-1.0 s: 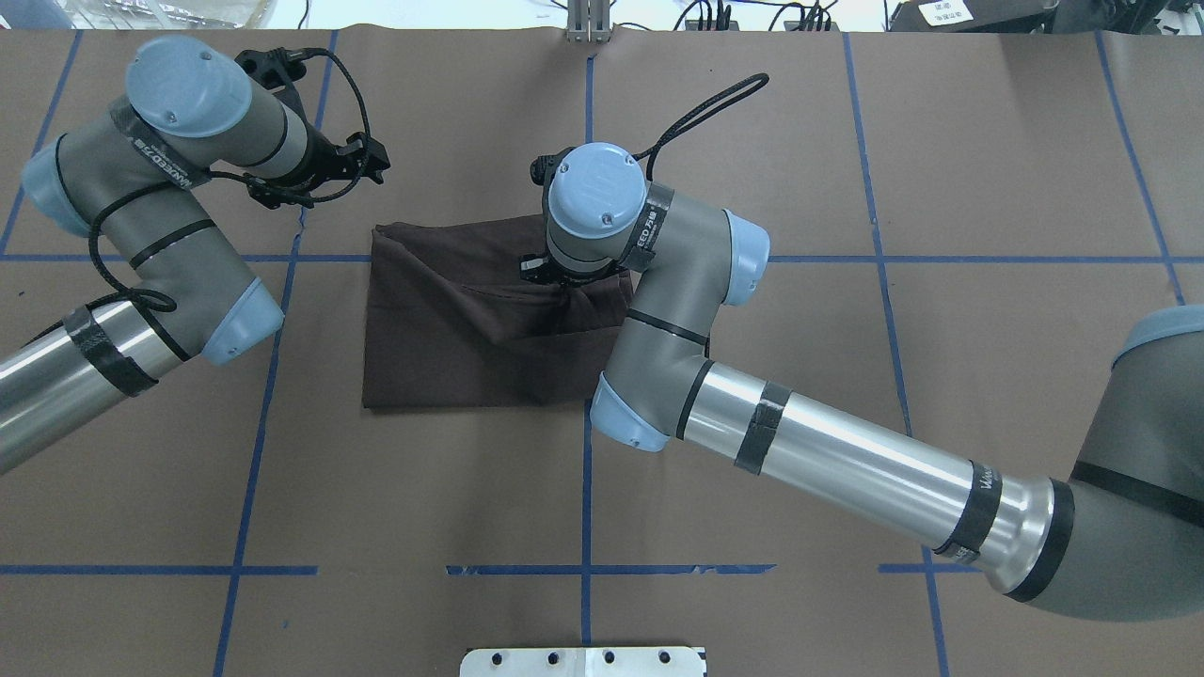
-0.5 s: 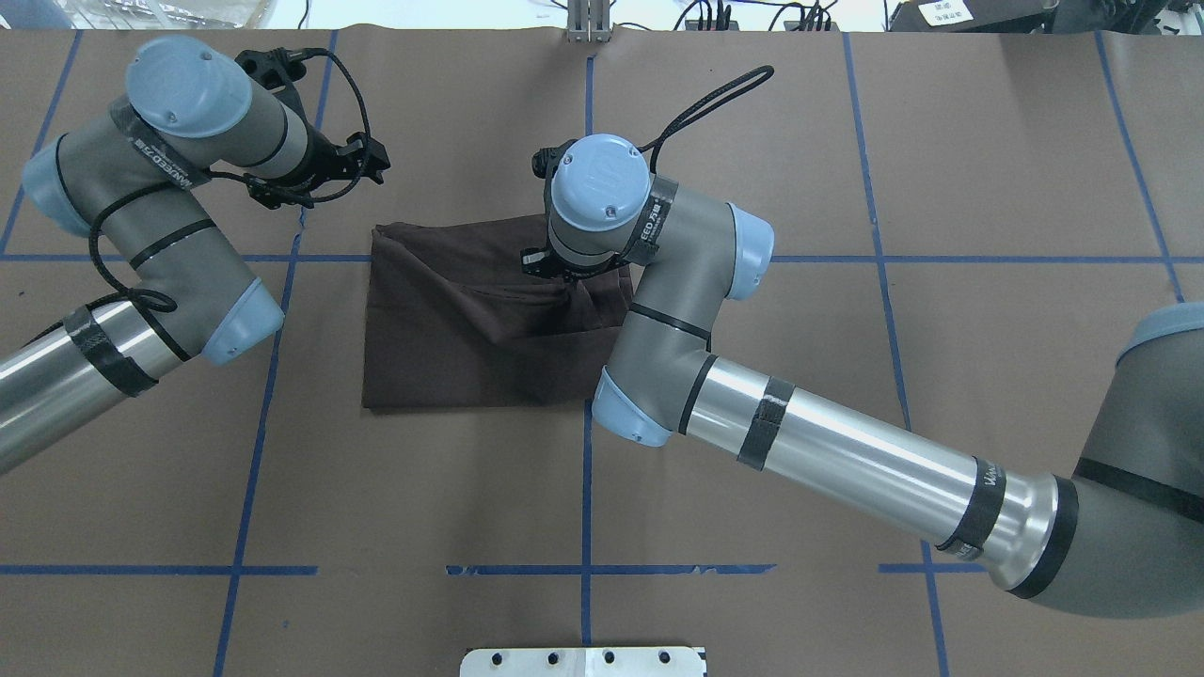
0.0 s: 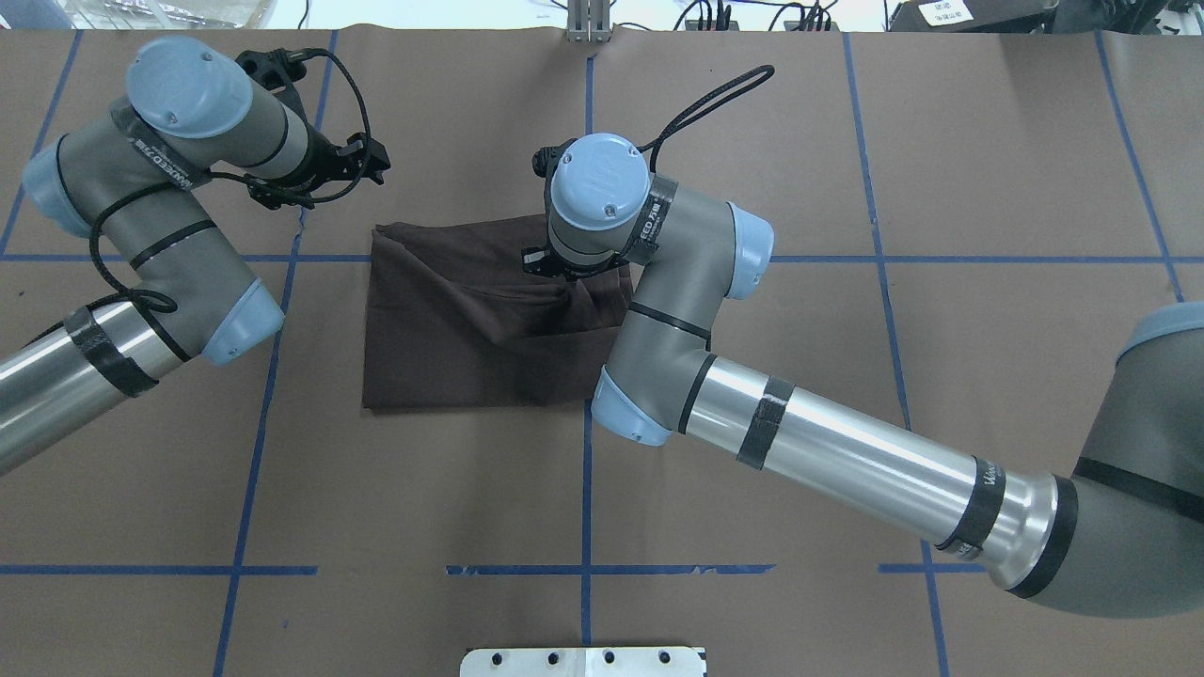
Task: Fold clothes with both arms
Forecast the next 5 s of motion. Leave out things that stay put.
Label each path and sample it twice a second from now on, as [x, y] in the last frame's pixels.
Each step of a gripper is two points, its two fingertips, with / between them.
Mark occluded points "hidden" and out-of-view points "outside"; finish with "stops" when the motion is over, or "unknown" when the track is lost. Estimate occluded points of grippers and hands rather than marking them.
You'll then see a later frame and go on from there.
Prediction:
dark brown folded shirt: [495, 312] [495, 312] [495, 312] [495, 312] [495, 312] [495, 312] [495, 312] [495, 312] [498, 311] [511, 303] [520, 297]
robot's right gripper: [571, 274]/[571, 274] [576, 245]/[576, 245] [578, 251]/[582, 251] [570, 265]/[594, 263] [571, 273]/[590, 272] [568, 281]/[591, 279] [568, 285]/[586, 283] [576, 282]/[578, 282] [587, 251]/[588, 251] [605, 218]/[607, 218] [628, 187]/[681, 183]

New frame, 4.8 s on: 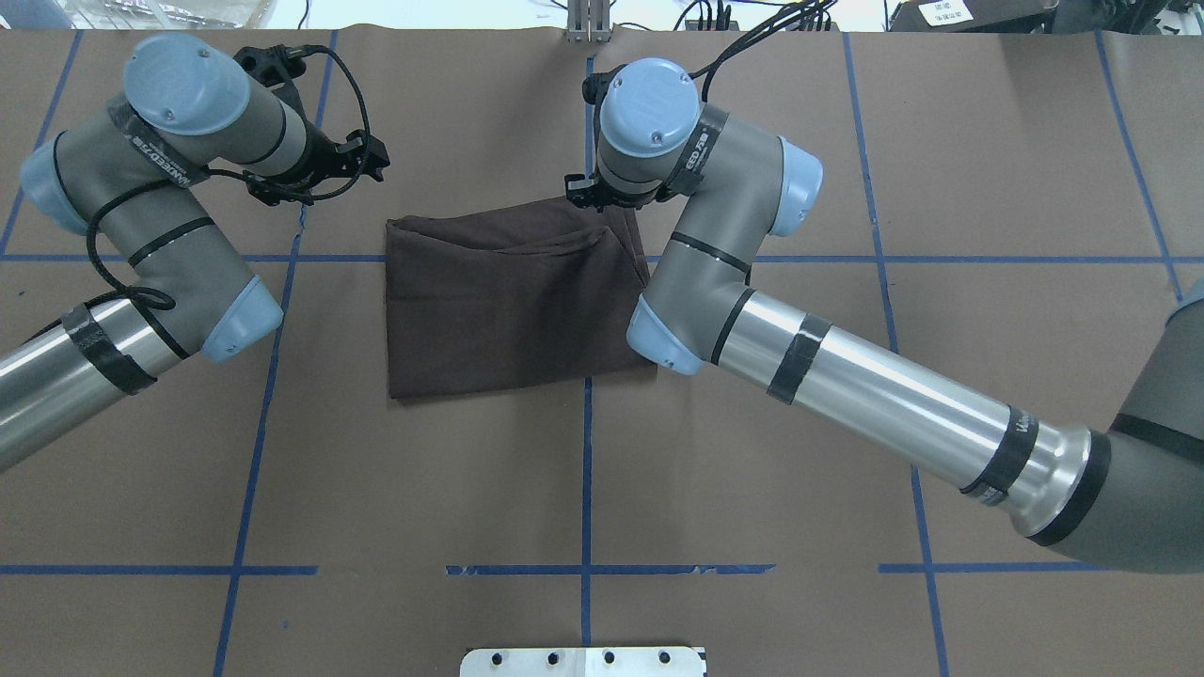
robot's left gripper: [312, 197]/[376, 176] [234, 136]/[303, 129] outside/[14, 70] outside outside outside outside outside outside stops
robot's right gripper: [604, 206]/[635, 204] [735, 156]/[800, 148] [1050, 119]/[1115, 105] outside outside outside outside outside outside outside outside

